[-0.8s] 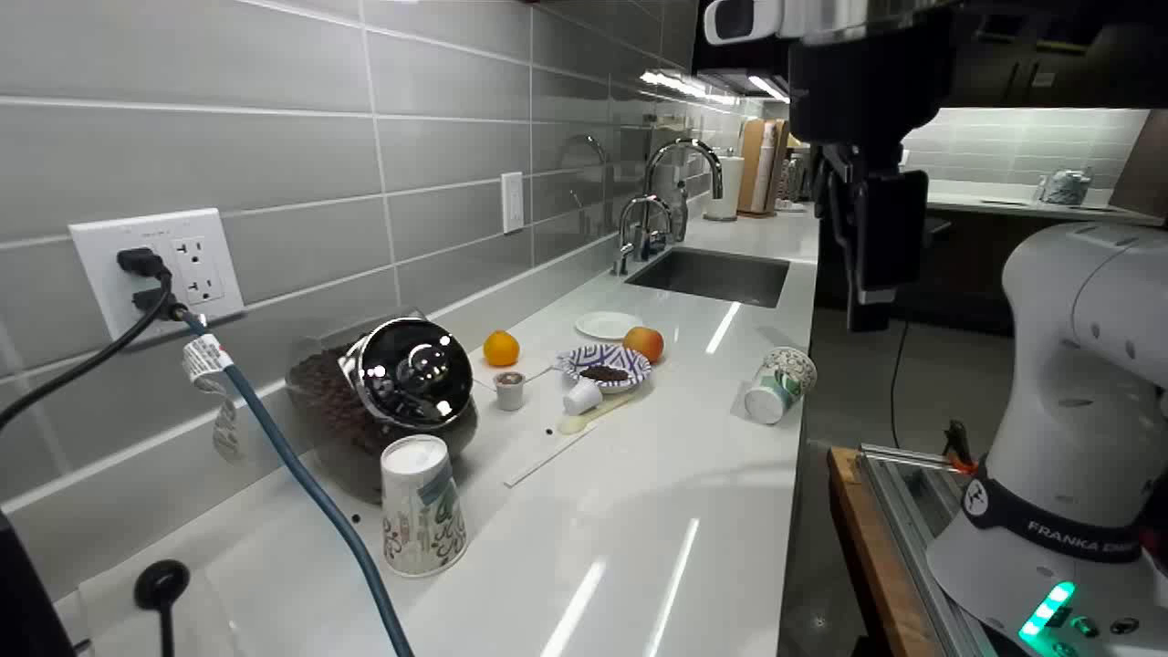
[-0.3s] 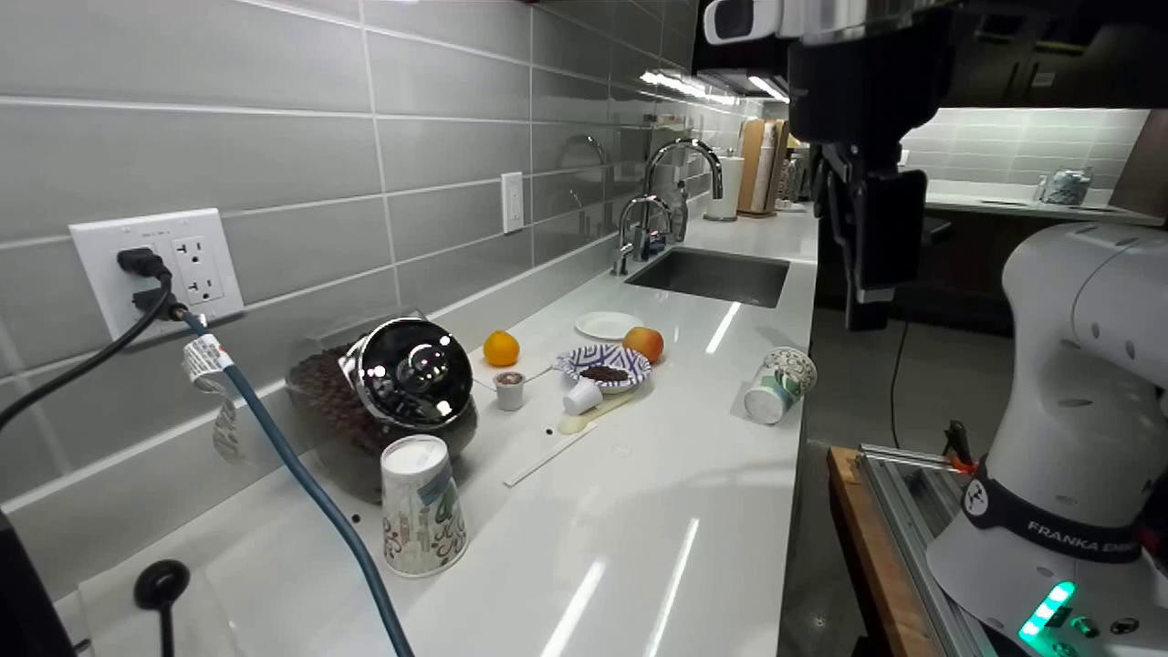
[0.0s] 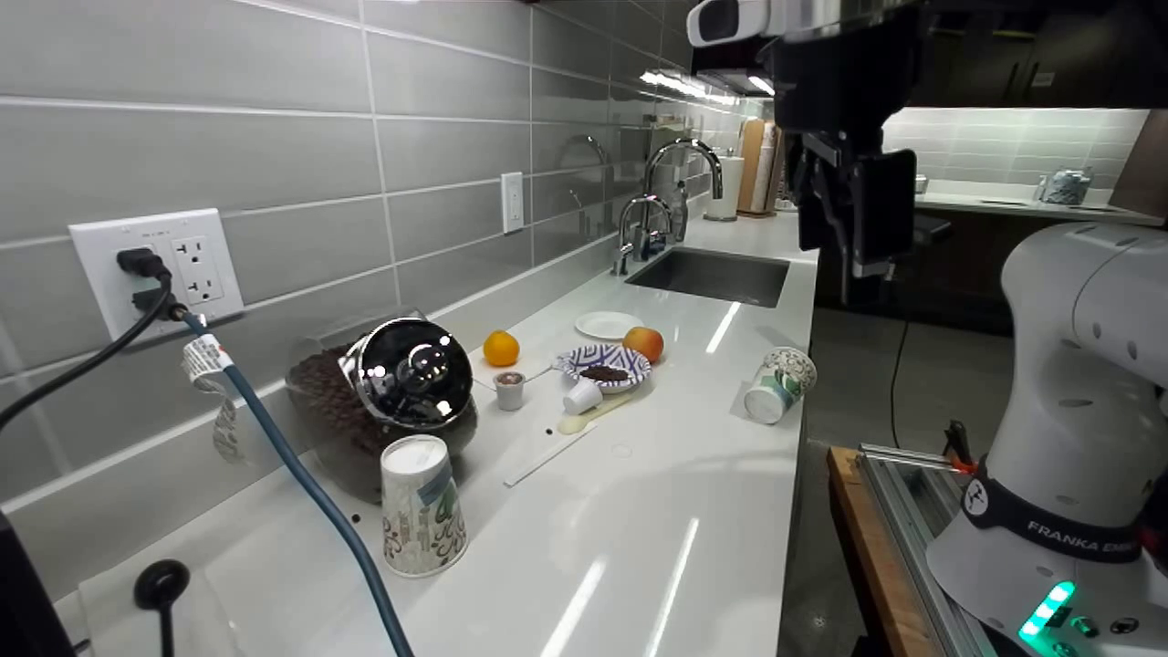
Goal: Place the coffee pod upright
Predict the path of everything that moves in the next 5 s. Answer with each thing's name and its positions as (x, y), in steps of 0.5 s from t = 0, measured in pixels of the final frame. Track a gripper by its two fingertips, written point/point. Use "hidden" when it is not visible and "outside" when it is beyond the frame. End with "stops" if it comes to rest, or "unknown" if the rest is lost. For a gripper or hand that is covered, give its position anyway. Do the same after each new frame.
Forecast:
gripper: (811, 245)/(850, 295) (716, 198)/(756, 238) (655, 202)/(688, 244) (636, 244)/(676, 277) (616, 281)/(655, 315) (610, 292)/(652, 326) (595, 330)/(639, 360) (588, 355)/(633, 383) (572, 360)/(616, 388) (568, 364)/(611, 392) (561, 366)/(603, 394)

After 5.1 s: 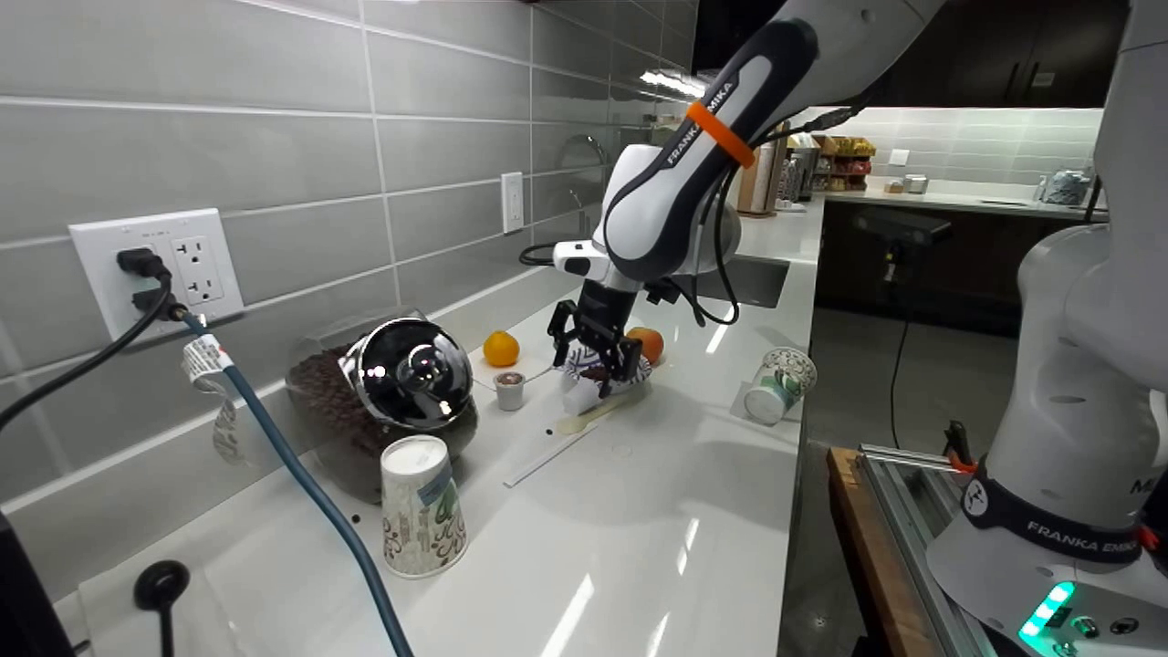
gripper: (560, 366)/(602, 395) (559, 382)/(594, 405) (565, 399)/(584, 411) (569, 395)/(588, 406) (553, 382)/(574, 391) (548, 379)/(571, 385) (550, 359)/(573, 362) (541, 373)/(564, 375) (526, 390)/(569, 393) (518, 402)/(577, 409) (542, 367)/(605, 392)

